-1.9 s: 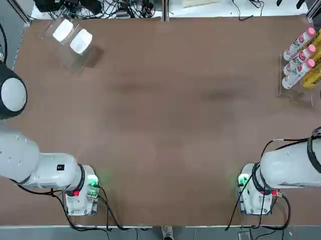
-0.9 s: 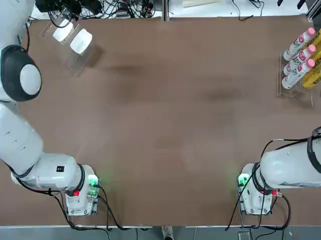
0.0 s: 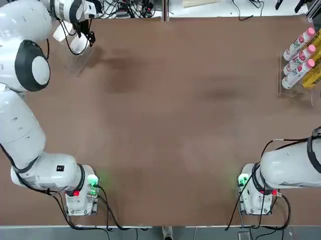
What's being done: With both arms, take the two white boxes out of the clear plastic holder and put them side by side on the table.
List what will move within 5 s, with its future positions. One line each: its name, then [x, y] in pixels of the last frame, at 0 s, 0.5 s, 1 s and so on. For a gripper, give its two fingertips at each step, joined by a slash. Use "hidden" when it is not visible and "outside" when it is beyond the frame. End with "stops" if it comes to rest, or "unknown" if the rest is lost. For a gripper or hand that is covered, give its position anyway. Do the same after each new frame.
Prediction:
white rounded box: [81, 41] [81, 42] [81, 42] [89, 43] [102, 45] [128, 49] [157, 69] [172, 83] [182, 88] [185, 86] [184, 86]
left gripper: [79, 37]/[91, 46] [78, 39]/[90, 48] [77, 41]/[88, 51] [85, 41]/[96, 50] [99, 40]/[110, 47] [126, 43]/[137, 49] [155, 65]/[167, 71] [170, 79]/[182, 83] [177, 86]/[190, 89] [178, 83]/[195, 83] [160, 61]/[178, 62]
right gripper: [276, 9]/[296, 12] [270, 18]/[288, 21] [263, 27]/[280, 30] [258, 33]/[274, 36] [254, 37]/[269, 41] [248, 41]/[262, 44] [244, 43]/[258, 47] stops

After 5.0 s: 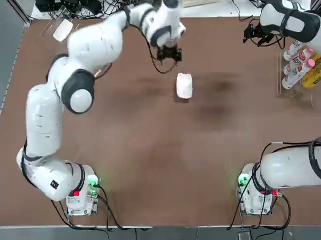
white rounded box: [63, 30] [63, 30] [63, 30] [63, 30] [63, 30] [63, 30] [63, 30] [67, 31] [79, 33] [90, 34] [104, 39]
left gripper: [160, 61]/[178, 62] [128, 51]/[145, 54] [96, 42]/[112, 47] [71, 36]/[86, 43] [62, 38]/[76, 46] [61, 38]/[73, 47] [59, 36]/[69, 45] [63, 36]/[73, 44] [75, 35]/[85, 43] [87, 34]/[97, 42] [101, 37]/[111, 45]
right gripper: [244, 43]/[258, 47] [242, 45]/[256, 48] [240, 47]/[254, 50] [238, 48]/[252, 52] [232, 50]/[245, 54] [207, 62]/[219, 68] [183, 77]/[192, 85] [183, 79]/[189, 88] [183, 80]/[187, 89] [183, 81]/[186, 90] [184, 77]/[186, 87]

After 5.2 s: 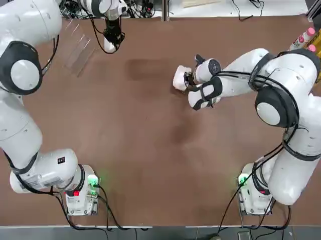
white rounded box: [182, 78] [191, 53] [200, 37] [207, 26] [207, 28] [205, 29] [205, 31] [204, 32] [203, 33] [202, 34] [201, 35]
white rounded box: [111, 42] [120, 47] [139, 53] [160, 71] [168, 81] stops
left gripper: [107, 40]/[117, 47] [116, 44]/[127, 53] [135, 49]/[145, 57] [156, 67]/[167, 75] [164, 78]/[174, 86] [162, 76]/[175, 82] [147, 59]/[163, 60] [115, 33]/[131, 33] outside outside outside
right gripper: [185, 74]/[187, 85] [196, 46]/[197, 57] [206, 30]/[206, 42] [212, 23]/[210, 34] [211, 23]/[209, 35] [209, 23]/[207, 36] [208, 25]/[205, 38] [207, 26]/[205, 39] [206, 27]/[203, 41] [204, 28]/[202, 42] [203, 29]/[201, 43]

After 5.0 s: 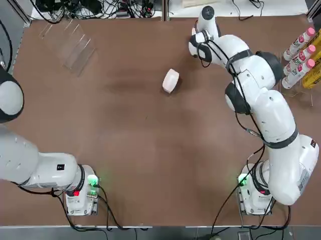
right gripper: [203, 29]/[201, 43] [202, 29]/[200, 44] [202, 29]/[200, 44] [202, 28]/[199, 47] [191, 36]/[194, 56] [177, 46]/[189, 61] [170, 61]/[181, 76] [168, 68]/[179, 82] [168, 72]/[178, 85] stops

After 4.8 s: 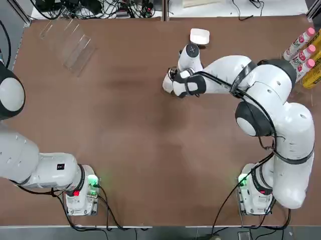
white rounded box: [171, 81] [171, 80] [177, 71] [200, 45] [218, 35] [227, 33] [228, 32] [225, 32] [223, 35] [222, 37] [223, 38]
right gripper: [170, 74]/[177, 85] [170, 73]/[178, 83] [177, 64]/[183, 75] [205, 39]/[206, 50] [224, 30]/[223, 41] [232, 28]/[230, 40] [232, 26]/[229, 39] [228, 27]/[226, 39] [226, 29]/[224, 42] [226, 30]/[223, 44] [226, 32]/[223, 46]

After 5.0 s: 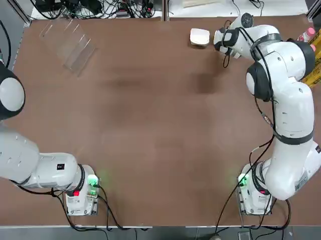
right gripper: [226, 32]/[223, 46] [226, 32]/[223, 46] [226, 31]/[222, 47] [225, 29]/[223, 49] [221, 29]/[227, 45] [221, 26]/[231, 39] [227, 24]/[240, 32] [239, 15]/[255, 19] [260, 2]/[276, 7] [271, 5]/[290, 8] [276, 12]/[296, 14]

